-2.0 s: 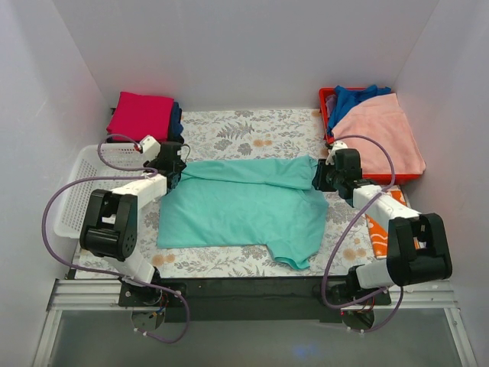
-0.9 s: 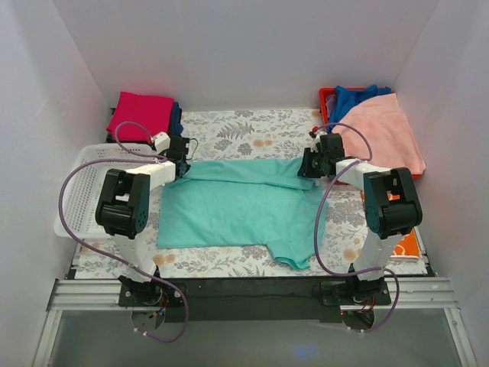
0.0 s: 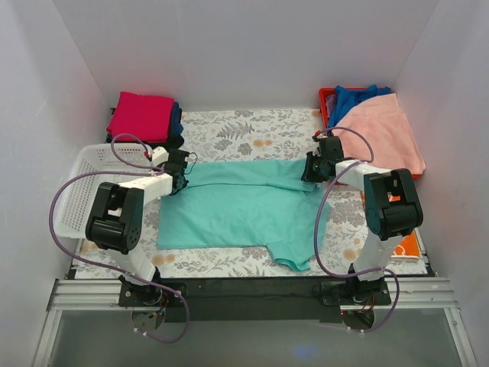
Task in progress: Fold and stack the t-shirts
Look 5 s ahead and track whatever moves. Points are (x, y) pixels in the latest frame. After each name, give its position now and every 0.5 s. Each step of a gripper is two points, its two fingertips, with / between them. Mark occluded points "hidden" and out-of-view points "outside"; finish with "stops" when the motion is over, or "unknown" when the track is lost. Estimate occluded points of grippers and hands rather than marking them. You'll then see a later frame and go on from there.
robot's left gripper: (172, 188)/(176, 186) (170, 188)/(173, 186) (168, 176)/(171, 174) (181, 185)/(184, 183) stops
robot's right gripper: (303, 179)/(305, 179) (317, 182)/(319, 182) (322, 178)/(324, 179) (311, 189)/(312, 189) (309, 198)/(311, 198) (299, 175)/(300, 175) (284, 189)/(285, 189) (284, 211)/(285, 210) (282, 180)/(283, 180) (281, 184)/(282, 184) (281, 201)/(282, 201)

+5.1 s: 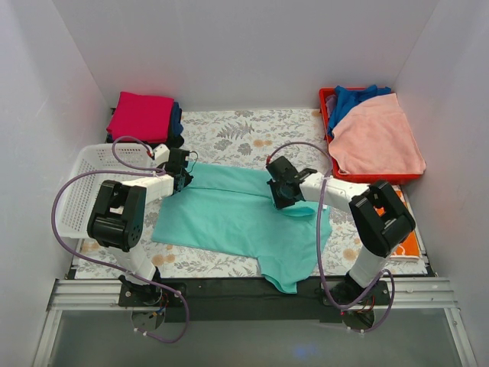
teal t-shirt: (246, 217) (246, 217) (246, 218) (247, 206) (247, 186) stops
robot's left gripper: (181, 183)/(184, 180) (181, 183)/(184, 180) (180, 184)/(184, 181) (178, 183)/(184, 179) (177, 164)/(183, 160) (166, 167)/(180, 159) (173, 197)/(184, 191) (164, 222)/(173, 214) (161, 231)/(170, 223) (166, 221)/(168, 219) (167, 220)/(169, 219)
robot's right gripper: (279, 206)/(279, 206) (279, 206)/(281, 206) (303, 199)/(311, 199) (299, 180)/(307, 180) (298, 156)/(306, 155) (305, 154)/(313, 153) (296, 186)/(305, 184) (295, 203)/(303, 201) (296, 208)/(303, 206) (301, 212)/(308, 210) (304, 216)/(312, 215)

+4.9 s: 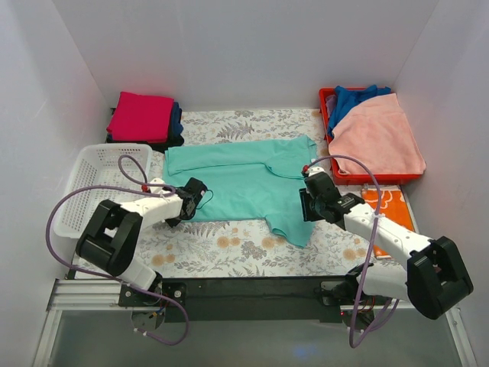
teal t-shirt: (244, 185) (245, 186) (245, 187) (246, 189) (245, 187) (245, 186) (245, 181) (241, 177) stops
robot's left gripper: (167, 220)/(168, 219) (166, 221)/(168, 220) (165, 220)/(167, 219) (165, 220)/(167, 219) (161, 221)/(163, 220) (172, 201)/(173, 200) (164, 194)/(165, 193) (166, 183)/(167, 181) (165, 179)/(166, 178) (159, 180)/(170, 172) (167, 185)/(179, 176)
robot's right gripper: (304, 214)/(311, 212) (303, 235)/(313, 233) (302, 241)/(307, 241) (315, 239)/(315, 239) (322, 221)/(322, 221) (317, 197)/(317, 197) (318, 180)/(318, 180) (310, 171)/(310, 171) (312, 162)/(312, 162) (308, 162)/(314, 162) (301, 183)/(306, 183)

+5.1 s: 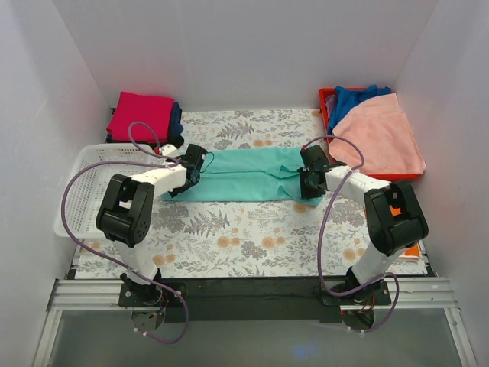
robot's left gripper: (170, 191)/(182, 183) (169, 193)/(180, 185) (168, 193)/(179, 185) (161, 197)/(173, 189) (164, 194)/(176, 186) stops
robot's right gripper: (303, 196)/(307, 196) (315, 196)/(318, 196) (323, 196)/(325, 195) (323, 181)/(325, 181) (296, 187)/(297, 187) (283, 180)/(284, 180) (272, 153)/(272, 153) (280, 173)/(281, 173) (265, 168)/(265, 168) (256, 168)/(256, 168) (273, 163)/(273, 163)

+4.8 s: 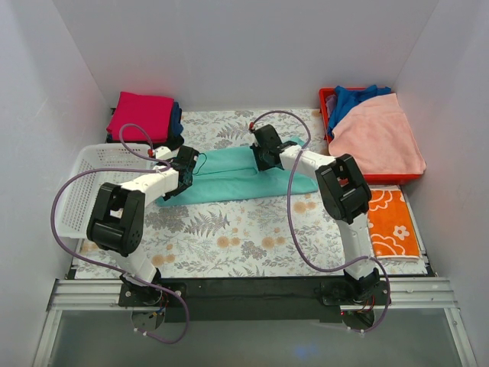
teal t-shirt: (238, 173) (238, 172) (235, 172) (243, 183) (246, 192) (247, 202) (249, 211) (246, 205) (231, 186) (225, 180) (225, 180)
robot's left gripper: (165, 195)/(178, 187) (165, 192)/(178, 184) (166, 190)/(179, 181) (165, 184)/(178, 174) (177, 170)/(191, 163) (239, 162)/(254, 161) (279, 169)/(294, 171) (270, 162)/(285, 163) (222, 139)/(235, 133) (212, 119)/(230, 115) (181, 182)/(200, 175)
robot's right gripper: (262, 166)/(262, 166) (264, 156)/(264, 156) (211, 185)/(211, 184) (221, 196)/(222, 196) (245, 234)/(259, 225) (262, 212)/(287, 204) (284, 216)/(310, 211) (285, 219)/(310, 214) (283, 225)/(308, 219) (272, 224)/(297, 217) (249, 223)/(269, 217)

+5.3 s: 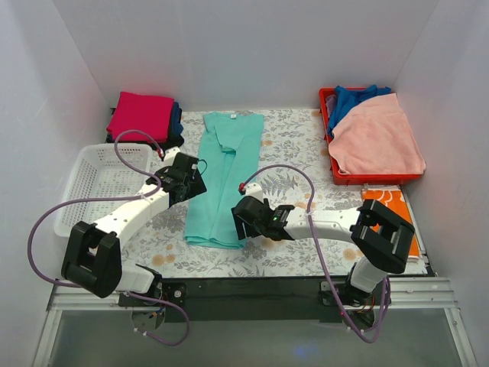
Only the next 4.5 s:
robot's left gripper: (181, 197)/(200, 189) (179, 222)/(197, 214) (178, 229)/(196, 220) (189, 240)/(206, 231) (174, 237)/(191, 225) stops
robot's right gripper: (239, 230)/(258, 224) (234, 238)/(249, 233) (239, 245)/(243, 244) (257, 249)/(257, 249) (250, 249)/(265, 246) (238, 243)/(254, 239) (236, 239)/(252, 235) (238, 234)/(253, 230) (238, 242)/(250, 238) (242, 242)/(242, 242)

